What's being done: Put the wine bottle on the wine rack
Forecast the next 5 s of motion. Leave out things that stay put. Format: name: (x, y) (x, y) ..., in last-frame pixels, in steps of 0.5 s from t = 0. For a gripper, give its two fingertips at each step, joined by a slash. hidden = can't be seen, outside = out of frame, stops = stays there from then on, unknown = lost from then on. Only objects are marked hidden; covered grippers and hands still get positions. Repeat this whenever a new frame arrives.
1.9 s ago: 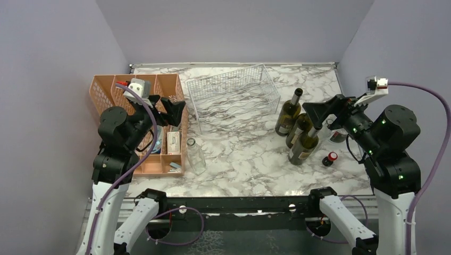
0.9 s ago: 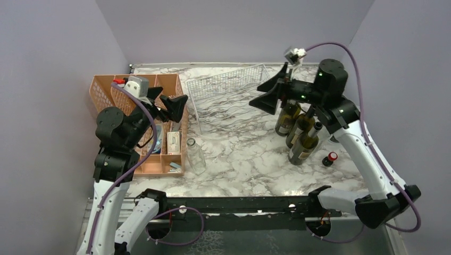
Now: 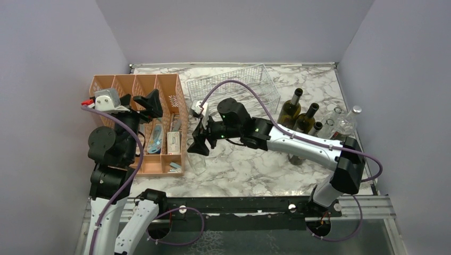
clear glass bottle: (196, 158) (196, 158) (209, 147) (227, 139) (235, 137) (233, 135) (232, 132) (234, 123) (230, 112) (226, 107) (233, 113)
robot's left gripper: (130, 93)/(156, 88) (137, 93)/(162, 88) (159, 95)/(183, 99) (200, 109)/(214, 122) (230, 128)/(237, 147) (235, 132)/(240, 149) (238, 130)/(240, 145) (237, 113)/(238, 128) (236, 105)/(236, 119) (235, 103)/(234, 116) (235, 98)/(234, 118)
robot's right gripper: (188, 150)/(192, 136) (187, 147)/(188, 141) (203, 136)/(206, 130) (230, 120)/(235, 116) (234, 122)/(239, 118) (235, 125)/(240, 121) (238, 128)/(247, 119) (246, 126)/(260, 114) (239, 131)/(256, 123) (233, 129)/(247, 124) (236, 126)/(247, 122)

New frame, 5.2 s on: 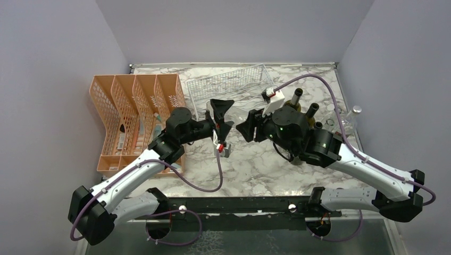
clear glass bottle: (238, 117) (247, 127) (247, 140) (244, 140) (243, 151) (241, 151) (241, 151) (240, 151) (242, 150) (248, 145) (246, 130)
robot's left gripper: (234, 101)/(234, 121) (230, 108)/(233, 130) (235, 121)/(238, 145) (232, 121)/(238, 144) (230, 122)/(236, 145) (208, 105)/(227, 116) (180, 105)/(203, 105) (180, 107)/(203, 108) (184, 108)/(207, 110) (197, 106)/(218, 111) (223, 114)/(238, 127)
robot's right gripper: (239, 124)/(250, 120) (244, 128)/(255, 124) (245, 129)/(255, 125) (241, 136)/(250, 131) (246, 135)/(246, 135) (238, 149)/(254, 143) (228, 150)/(244, 145) (230, 146)/(244, 141) (231, 145)/(241, 140) (238, 140)/(247, 134) (240, 117)/(250, 114)

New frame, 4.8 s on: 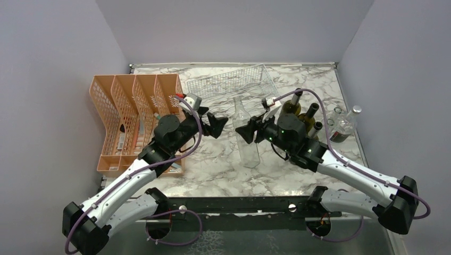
clear glass bottle: (246, 135) (246, 125) (246, 117) (247, 108) (250, 103) (247, 117) (250, 119) (254, 123) (255, 125) (255, 114) (249, 121)
robot's left gripper: (210, 108)/(228, 118) (233, 116)/(246, 129) (239, 117)/(251, 129) (245, 125)/(253, 135) (238, 114)/(246, 126) (238, 106)/(241, 121) (238, 105)/(238, 119) (243, 98)/(241, 110) (245, 99)/(242, 111) (244, 91)/(243, 111) (222, 91)/(233, 114)
robot's right gripper: (238, 127)/(247, 122) (242, 110)/(252, 109) (242, 107)/(252, 107) (241, 102)/(251, 103) (247, 103)/(261, 103) (278, 107)/(292, 101) (260, 123)/(276, 111) (251, 142)/(263, 130) (252, 140)/(262, 131) (257, 130)/(269, 123) (254, 136)/(266, 130)

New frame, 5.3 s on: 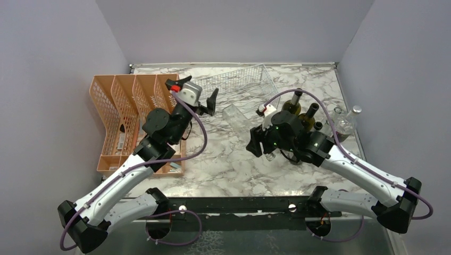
clear glass bottle: (245, 129) (229, 143) (219, 135) (212, 126) (207, 117) (203, 111) (202, 108) stops
robot's left gripper: (193, 76)/(218, 88) (192, 95)/(216, 100) (198, 108)/(220, 114) (199, 106)/(221, 112) (198, 100)/(220, 106) (200, 98)/(222, 104) (201, 98)/(224, 105) (200, 98)/(222, 105) stops
robot's right gripper: (247, 147)/(257, 140) (238, 161)/(246, 153) (231, 155)/(240, 148) (220, 147)/(229, 142) (204, 132)/(214, 131) (197, 126)/(207, 126) (195, 124)/(209, 126) (197, 121)/(213, 122) (206, 134)/(219, 133) (206, 139)/(212, 138) (204, 135)/(208, 134)

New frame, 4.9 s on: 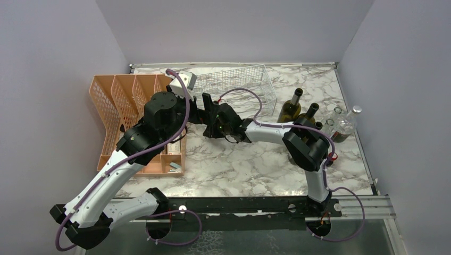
green wine bottle with brown label: (288, 116) (288, 116) (288, 116) (288, 116) (288, 116) (286, 116) (280, 118) (267, 122) (261, 124) (260, 127) (257, 121)
robot's left gripper: (196, 99)/(219, 106) (196, 99)/(219, 106) (188, 97)/(212, 104) (197, 101)/(219, 110) (209, 108)/(229, 118) (218, 108)/(236, 118) (226, 114)/(242, 124) (246, 124)/(259, 137) (253, 124)/(262, 140) (256, 127)/(262, 144) (253, 116)/(257, 136)
robot's right gripper: (204, 135)/(208, 135) (199, 131)/(211, 130) (214, 116)/(228, 115) (264, 83)/(285, 84) (289, 83)/(306, 85) (292, 94)/(299, 95) (282, 97)/(289, 96) (273, 101)/(278, 99) (267, 106)/(272, 103) (267, 110)/(271, 106) (273, 110)/(285, 99)

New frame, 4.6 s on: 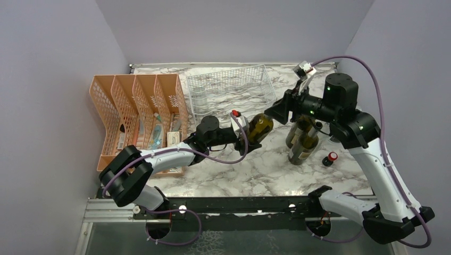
green wine bottle with brown label: (260, 127) (257, 120) (256, 112) (257, 108) (258, 107) (260, 102) (260, 103) (249, 123) (239, 144) (240, 133) (238, 129)
robot's left gripper: (256, 127)/(261, 144) (253, 112)/(256, 131) (253, 94)/(253, 108) (259, 92)/(256, 104) (259, 92)/(255, 104) (258, 87)/(255, 103) (227, 69)/(245, 89) (218, 74)/(242, 86) (216, 78)/(239, 90) (216, 82)/(239, 93) (216, 83)/(239, 94)
robot's right gripper: (265, 111)/(273, 104) (275, 110)/(287, 99) (274, 126)/(286, 116) (271, 136)/(280, 130) (271, 134)/(275, 132) (273, 128)/(278, 126) (271, 128)/(276, 125) (259, 147)/(262, 144) (256, 162)/(259, 159) (253, 153)/(257, 150) (247, 150)/(251, 149)

